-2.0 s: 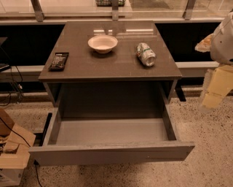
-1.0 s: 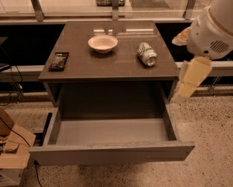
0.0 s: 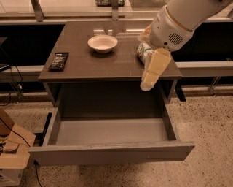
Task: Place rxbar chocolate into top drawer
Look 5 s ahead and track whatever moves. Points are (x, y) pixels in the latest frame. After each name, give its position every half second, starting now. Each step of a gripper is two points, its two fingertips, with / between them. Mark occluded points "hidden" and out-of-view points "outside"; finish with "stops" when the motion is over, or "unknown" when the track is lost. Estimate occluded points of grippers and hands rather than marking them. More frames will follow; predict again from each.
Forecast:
robot gripper: (145, 89)/(139, 39) (129, 89)/(127, 44) (108, 88)/(110, 49) (98, 85)/(100, 49) (88, 82)/(91, 50) (79, 80)/(82, 48) (68, 76)/(70, 46) (65, 75)/(67, 46) (61, 74)/(64, 46) (59, 72)/(62, 47) (58, 72)/(61, 51)

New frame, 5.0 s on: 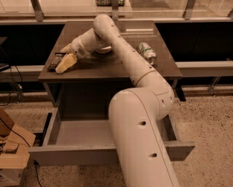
black rxbar chocolate bar: (58, 62) (55, 62) (55, 63) (55, 63) (55, 63) (59, 49) (64, 35) (62, 55) (65, 67) (66, 69) (66, 69)
robot gripper: (58, 72)/(61, 51) (57, 69)/(58, 55) (56, 69)/(57, 56) (56, 69)/(57, 56) (56, 69)/(57, 56) (60, 56)/(62, 39) (64, 43)/(67, 23) (63, 61)/(65, 47) (67, 72)/(69, 60) (68, 74)/(71, 62) (68, 74)/(71, 62)

